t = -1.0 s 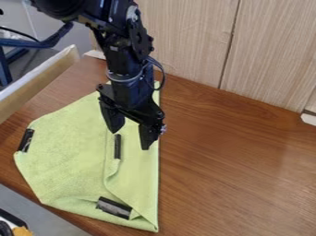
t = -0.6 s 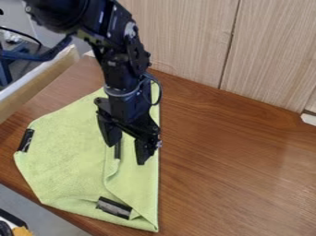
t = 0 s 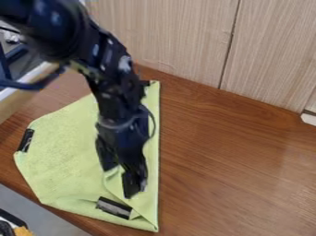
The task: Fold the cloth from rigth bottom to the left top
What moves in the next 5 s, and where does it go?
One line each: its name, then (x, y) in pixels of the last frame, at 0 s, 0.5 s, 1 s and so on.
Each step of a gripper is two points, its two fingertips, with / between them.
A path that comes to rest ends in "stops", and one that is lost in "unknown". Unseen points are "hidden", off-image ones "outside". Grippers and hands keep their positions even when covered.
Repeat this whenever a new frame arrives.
light green cloth: (96, 158) (96, 158) (96, 159) (98, 159) (99, 153) (99, 146) (100, 140) (101, 136) (101, 133) stops
black robot gripper: (108, 169)/(128, 198) (105, 196)/(119, 225) (103, 208)/(113, 234) (107, 214)/(111, 225) (112, 200)/(115, 207) (116, 180)/(120, 187) (118, 161)/(122, 167) (115, 141)/(119, 146) (113, 121)/(117, 126) (112, 125)/(117, 130) (112, 128)/(117, 133)

